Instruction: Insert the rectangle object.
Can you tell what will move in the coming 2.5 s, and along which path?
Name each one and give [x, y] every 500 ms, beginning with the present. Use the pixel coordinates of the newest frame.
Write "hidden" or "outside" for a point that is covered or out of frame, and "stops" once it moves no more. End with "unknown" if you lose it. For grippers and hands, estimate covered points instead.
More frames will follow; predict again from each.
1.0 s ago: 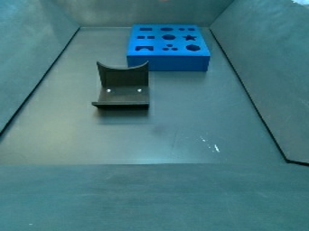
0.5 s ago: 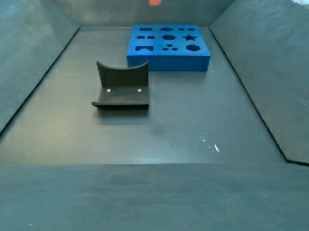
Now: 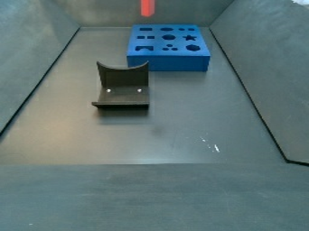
red rectangular peg: [148, 6] [149, 9] [145, 12] [144, 15] stops

